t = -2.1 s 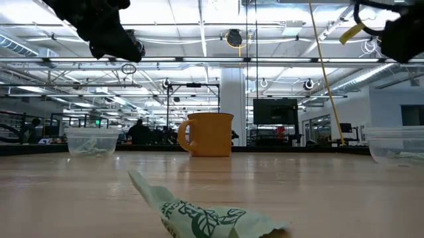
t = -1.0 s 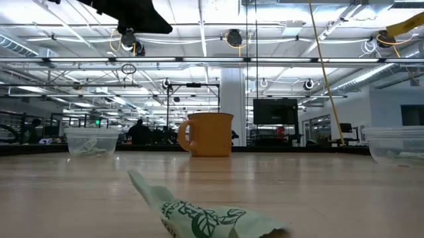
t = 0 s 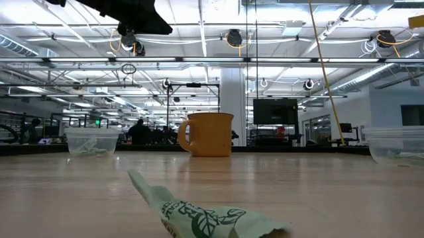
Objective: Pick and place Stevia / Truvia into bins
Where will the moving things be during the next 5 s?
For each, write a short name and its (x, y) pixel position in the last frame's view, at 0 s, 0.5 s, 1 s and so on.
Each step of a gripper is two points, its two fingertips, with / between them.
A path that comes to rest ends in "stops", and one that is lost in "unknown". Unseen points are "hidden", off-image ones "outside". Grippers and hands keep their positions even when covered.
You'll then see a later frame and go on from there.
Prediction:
pale green sweetener packet: hidden hidden (420, 120) (416, 114) (412, 140) (411, 144) (410, 149) stops
robot's left gripper: (170, 31)/(172, 30) (170, 31)/(172, 30) (170, 28)/(173, 27) (170, 29)/(173, 27) (170, 31)/(172, 30) (169, 31)/(172, 30) (175, 32)/(177, 31) (150, 67)/(148, 63) (104, 113)/(101, 106) (114, 127)/(113, 121) (55, 127)/(31, 107)
robot's right gripper: outside outside outside outside (421, 113)/(421, 113) (408, 116)/(410, 116) (349, 70)/(351, 73) (280, 33)/(279, 35) (271, 41)/(271, 42) (269, 39)/(270, 40) (271, 45)/(271, 45)

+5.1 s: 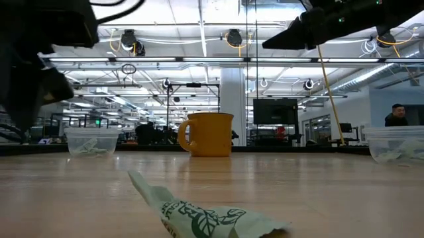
white printed sweetener packet: hidden hidden hidden hidden hidden (87, 108) (90, 117) (96, 133) (96, 142) (97, 144) (99, 145)
robot's left gripper: (32, 125)/(3, 103) outside outside outside (53, 160)/(52, 161) (101, 98)/(101, 98) (100, 112)/(100, 112) (102, 129)/(103, 130) (109, 132)/(111, 133) (119, 124)/(123, 126) (161, 90)/(166, 89)
robot's right gripper: (271, 45)/(271, 46) (271, 47)/(271, 47) (271, 47)/(271, 47) (273, 52)/(273, 52) (273, 53)/(273, 53) (273, 52)/(273, 52) (273, 51)/(273, 51) (273, 51)/(273, 51) (273, 51)/(273, 51) (274, 42)/(272, 43) (281, 17)/(271, 21)

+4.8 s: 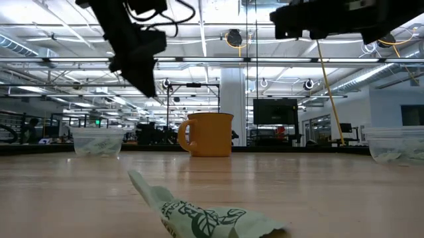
green leaf-print sweetener packet: (209, 216) (209, 216) (209, 216) (203, 217) (176, 223) (160, 219) (148, 206) (169, 166) (279, 81) (352, 74) (387, 103)
robot's left gripper: (149, 98)/(153, 97) (161, 90)/(166, 89) (164, 89)/(168, 87) (173, 83)/(179, 80) stops
robot's right gripper: (278, 23)/(273, 25) outside/(261, 3) (289, 4)/(247, 30) (248, 73)/(199, 91) (224, 184)/(193, 174) outside/(233, 221) (214, 201)/(205, 195) (188, 154)/(186, 154) (268, 76)/(267, 77) (353, 45)/(353, 46) (376, 88)/(375, 89)

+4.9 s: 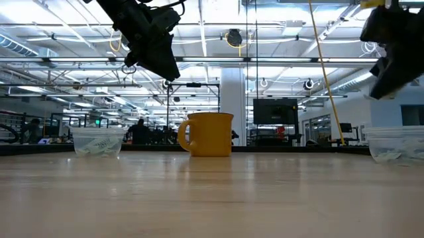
green leaf-print sweetener packet: (388, 94) (385, 139) (388, 150) stops
robot's left gripper: (174, 80)/(179, 77) (174, 80)/(179, 77) (177, 77)/(182, 74) (172, 77)/(177, 74) (127, 22)/(129, 15) (87, 40)/(90, 35) (72, 41)/(75, 35) (72, 17)/(69, 8) (83, 10)/(72, 0) (91, 34)/(81, 25) (92, 37)/(82, 28)
robot's right gripper: (370, 83)/(369, 84) (386, 102)/(384, 104) (376, 83)/(373, 89) (413, 42)/(399, 53) outside outside outside outside outside outside (404, 2)/(388, 13)

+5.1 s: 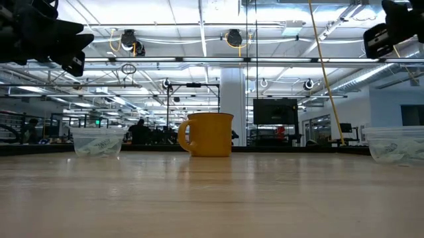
robot's left gripper: (92, 37)/(82, 28) (93, 37)/(84, 29) (99, 42)/(92, 35) stops
robot's right gripper: outside/(384, 4) (389, 10)/(376, 20) (383, 38)/(371, 46) (383, 40)/(370, 47) (382, 36)/(370, 43) stops

